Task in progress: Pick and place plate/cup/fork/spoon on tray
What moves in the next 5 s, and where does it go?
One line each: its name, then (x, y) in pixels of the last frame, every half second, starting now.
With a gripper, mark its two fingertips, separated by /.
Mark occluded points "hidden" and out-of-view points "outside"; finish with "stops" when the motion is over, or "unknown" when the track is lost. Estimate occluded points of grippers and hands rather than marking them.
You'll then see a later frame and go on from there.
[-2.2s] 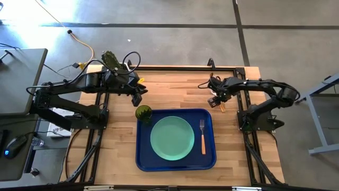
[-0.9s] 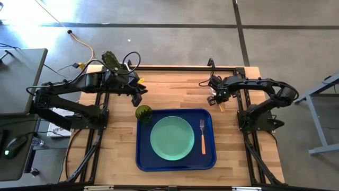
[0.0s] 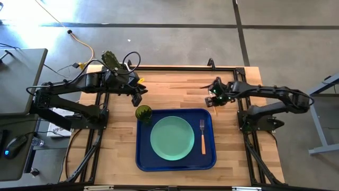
spoon with orange handle: (213, 100) (207, 103) (200, 107) (198, 107) (196, 112) (197, 121) (198, 132) (198, 138) stops
robot's right gripper: (212, 104)/(213, 104) (207, 108)/(208, 108) (199, 111)/(199, 111) (195, 111)/(196, 111) (194, 114)/(194, 114) (196, 131)/(197, 131) (198, 140)/(199, 140) (197, 142)/(198, 142) stops

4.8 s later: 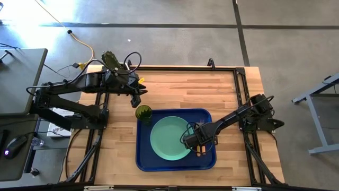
robot's left gripper: (146, 88)/(147, 91) (146, 88)/(147, 91) (146, 88)/(147, 91) (146, 88)/(147, 91) (146, 88)/(147, 91) (146, 87)/(147, 91) (146, 87)/(147, 91) (146, 87)/(147, 91) (146, 88)/(147, 91) (134, 89)/(135, 92) (126, 95)/(126, 98)
robot's right gripper: (197, 143)/(198, 143) (197, 144)/(198, 144) (197, 144)/(198, 144) (195, 144)/(198, 144) (195, 144)/(199, 144) (197, 144)/(200, 144) (196, 145)/(199, 145) (196, 144)/(200, 144) (197, 133)/(200, 132) (195, 118)/(198, 117) (188, 114)/(192, 113)

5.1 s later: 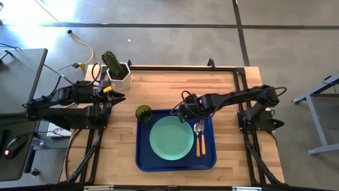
robot's left gripper: (126, 96)/(126, 98) (127, 101)/(127, 103) (132, 104)/(132, 105) stops
robot's right gripper: (188, 114)/(192, 113) (184, 105)/(187, 104) (190, 94)/(193, 93) (213, 84)/(215, 82) (238, 78)/(240, 76) (224, 96)/(224, 95) (212, 108)/(212, 108) (210, 116)/(210, 116) (210, 115)/(210, 115) (210, 116)/(210, 116) (210, 111)/(210, 111)

